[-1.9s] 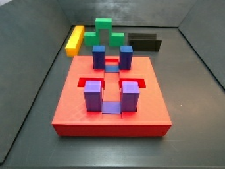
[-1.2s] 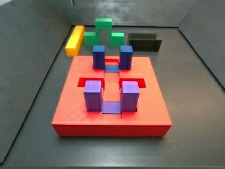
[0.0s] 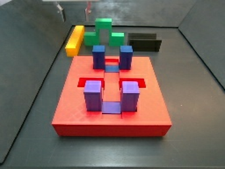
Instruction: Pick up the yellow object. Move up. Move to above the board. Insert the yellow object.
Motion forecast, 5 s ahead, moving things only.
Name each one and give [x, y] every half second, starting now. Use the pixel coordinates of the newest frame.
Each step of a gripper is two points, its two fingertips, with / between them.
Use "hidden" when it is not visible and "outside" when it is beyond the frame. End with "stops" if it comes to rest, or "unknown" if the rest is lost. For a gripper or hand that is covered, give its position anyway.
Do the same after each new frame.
green arch block: [104, 34] [104, 34] [104, 34] [104, 34] [104, 34] [104, 34] [104, 34] [105, 34] [108, 34] stops
gripper: [86, 20]/[65, 20] [79, 26]/[58, 26] [81, 24]/[60, 25] [81, 27]/[60, 27] [81, 32]/[61, 32] [80, 33]/[59, 33] [81, 33]/[61, 33] [82, 35]/[62, 34] [86, 35]/[67, 34] [86, 38]/[66, 38] [86, 39]/[66, 38]

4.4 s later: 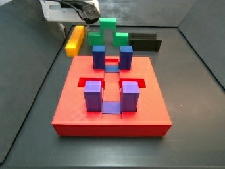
yellow bar: [75, 40] [75, 40] [75, 40] [75, 40] [75, 40] [75, 40] [75, 40] [72, 40] [72, 39] [72, 38] [72, 33]
gripper: [86, 37]/[66, 37] [86, 39]/[66, 38] [85, 37]/[65, 37] [81, 38]/[62, 38] [81, 39]/[61, 39] [83, 39]/[63, 39] [82, 40]/[63, 39] [77, 40]/[68, 40] [76, 39]/[67, 38] [77, 38]/[68, 38] [77, 35]/[68, 35]

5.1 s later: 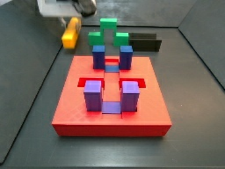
yellow bar: [72, 32] [62, 9] hidden hidden hidden hidden hidden [129, 12] [124, 37] [122, 49] [120, 56]
gripper: [76, 31]/[67, 31] [72, 5]/[62, 4] outside outside outside outside outside [137, 6]/[115, 4] [132, 33]/[113, 32] [130, 50]/[112, 48] [126, 56]/[108, 54]

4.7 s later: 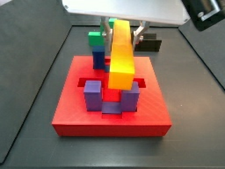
yellow bar: [122, 54] [118, 57] [116, 59] [116, 61] [115, 63] [113, 65] [114, 66] [115, 66] [114, 73] [113, 81] [113, 86]
gripper: [129, 51]/[111, 49] [124, 57]/[107, 56] [123, 56]/[106, 54] [123, 57]/[105, 57] [121, 59]/[104, 58] [120, 60]/[102, 60] [120, 60]/[103, 59] [122, 61]/[105, 60] [121, 67]/[104, 66] [119, 75]/[103, 73] [118, 80]/[103, 78]

